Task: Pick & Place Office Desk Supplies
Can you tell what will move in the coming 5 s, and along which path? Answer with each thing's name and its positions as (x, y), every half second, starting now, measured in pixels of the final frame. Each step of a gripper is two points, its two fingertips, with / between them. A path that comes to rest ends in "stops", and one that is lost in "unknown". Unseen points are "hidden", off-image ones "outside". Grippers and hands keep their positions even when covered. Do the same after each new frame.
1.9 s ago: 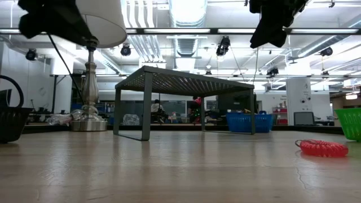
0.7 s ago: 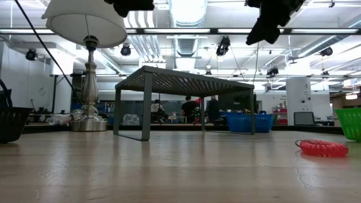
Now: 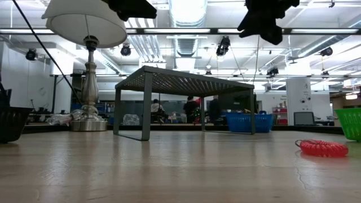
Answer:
red spiral coil keychain: (323, 148) (323, 148) (323, 148) (323, 148) (323, 148) (323, 148) (323, 148) (321, 144) (307, 127) (294, 110) (271, 85)
robot's left gripper: (156, 17)/(156, 13) (155, 19)/(155, 16) (154, 21)/(154, 18) (154, 22)/(153, 19) (153, 23)/(152, 21) (152, 25)/(152, 22) stops
robot's right gripper: (238, 31)/(239, 36) (245, 31)/(247, 37) (278, 58)/(282, 63) (307, 115)/(311, 116) (303, 108)/(310, 110) (330, 125)/(341, 128) (335, 145)/(347, 148) (329, 154)/(340, 156) (342, 157)/(344, 157) (318, 135)/(319, 136) (260, 83)/(260, 84)

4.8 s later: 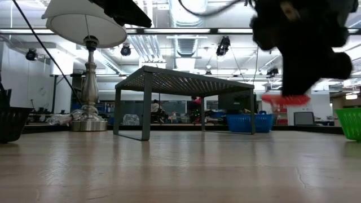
red spiral coil keychain: (285, 100) (249, 62) (219, 33) (202, 24) (197, 32) (195, 31) (194, 30) (191, 25) (187, 17) stops
robot's left gripper: (151, 26)/(150, 24) (151, 27)/(150, 24) (151, 27)/(150, 25) (151, 27)/(150, 25) (153, 26)/(153, 22) (166, 29)/(166, 22) (176, 27)/(179, 17) (179, 22)/(182, 12) stops
robot's right gripper: (289, 106)/(290, 107) (233, 54)/(234, 55) (221, 31)/(221, 32) (205, 27)/(206, 27) (200, 35)/(201, 36) (198, 33)/(199, 33) (196, 31)/(197, 31) (193, 28)/(194, 29) (189, 21)/(190, 21) (189, 23)/(190, 23) (191, 24)/(192, 25)

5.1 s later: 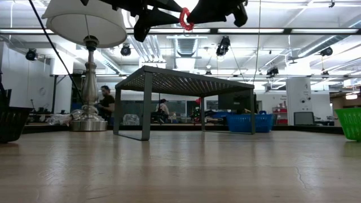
red spiral coil keychain: (187, 19) (185, 19) (183, 19) (181, 20) (181, 22) (171, 28) (121, 41) (71, 53) (35, 64) (9, 74) hidden
robot's left gripper: (180, 21)/(182, 12) (180, 22)/(182, 12) (180, 20)/(181, 16) (179, 20)/(180, 18) (179, 22)/(179, 20) (178, 24)/(178, 23) (153, 25)/(153, 23) (88, 47)/(88, 46) outside outside outside
robot's right gripper: (189, 22)/(190, 23) (183, 18)/(184, 18) (183, 18)/(184, 18) (183, 18)/(185, 19) (181, 17)/(187, 21) (187, 6)/(193, 12) (227, 15)/(231, 21) (232, 22)/(235, 26) (229, 26)/(233, 28) (227, 32)/(231, 33) (227, 32)/(230, 33)

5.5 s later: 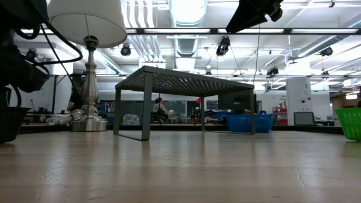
robot's left gripper: outside outside outside outside outside outside (136, 10)/(132, 5) (140, 16)/(137, 12) (133, 46)/(132, 44) (88, 78)/(86, 75) (30, 100)/(21, 98)

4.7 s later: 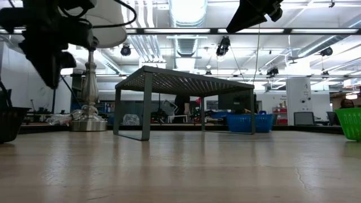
black plastic basket: (5, 125) (5, 125) (5, 125) (5, 125) (5, 125) (10, 119) (24, 88) (66, 45) (109, 21) (126, 18) (138, 27)
robot's left gripper: (55, 89)/(51, 86) (20, 100)/(10, 98) (26, 102)/(15, 101) (20, 115)/(8, 114) (20, 124)/(10, 123) (19, 123)/(18, 123) (46, 92)/(46, 92) (80, 63)/(81, 62) (105, 39)/(105, 39) (109, 37)/(109, 37) (115, 42)/(115, 42)

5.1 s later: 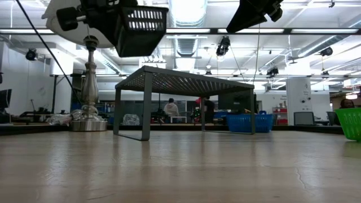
black plastic basket: (140, 31) (148, 45) (151, 55) (148, 60) (148, 62) (151, 62) stops
robot's left gripper: (116, 45)/(116, 45) (123, 56)/(123, 56) (123, 64)/(124, 64) (121, 70)/(122, 69) (120, 70)/(123, 69) (125, 65)/(134, 62) (119, 48)/(128, 43) (148, 2)/outside outside (122, 4)/outside (94, 6)/outside

